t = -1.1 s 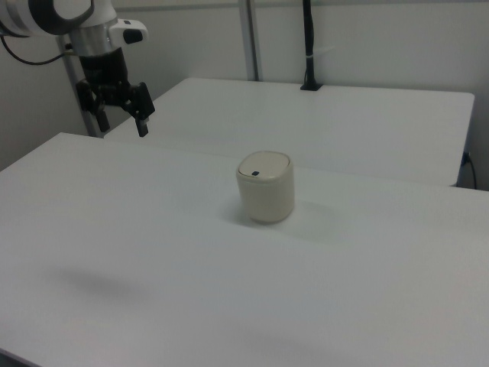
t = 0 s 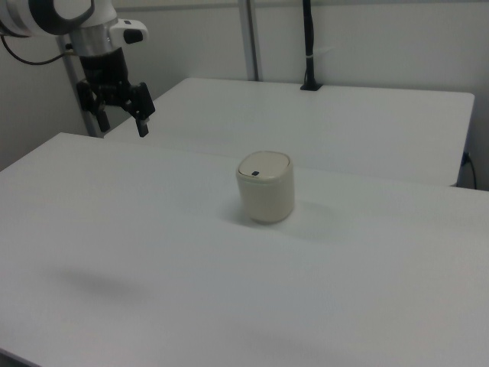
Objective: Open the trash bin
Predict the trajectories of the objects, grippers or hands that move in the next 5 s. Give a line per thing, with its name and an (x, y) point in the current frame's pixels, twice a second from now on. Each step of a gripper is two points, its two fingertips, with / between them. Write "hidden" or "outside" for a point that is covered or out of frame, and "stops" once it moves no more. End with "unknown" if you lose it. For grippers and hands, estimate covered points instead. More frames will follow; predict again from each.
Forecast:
cream trash bin lid: (264, 164) (264, 164) (264, 164) (264, 164) (264, 164) (264, 165) (265, 164) (266, 154) (268, 144) (269, 138) (269, 138)
gripper: (145, 135)/(109, 130) (154, 135)/(116, 133) (162, 129)/(149, 128) (219, 125)/(219, 125) (263, 155)/(263, 155) (265, 165)/(264, 165) (261, 172)/(261, 172) (248, 142)/(247, 141) (187, 136)/(169, 127) (162, 143)/(131, 132) (173, 139)/(142, 130)

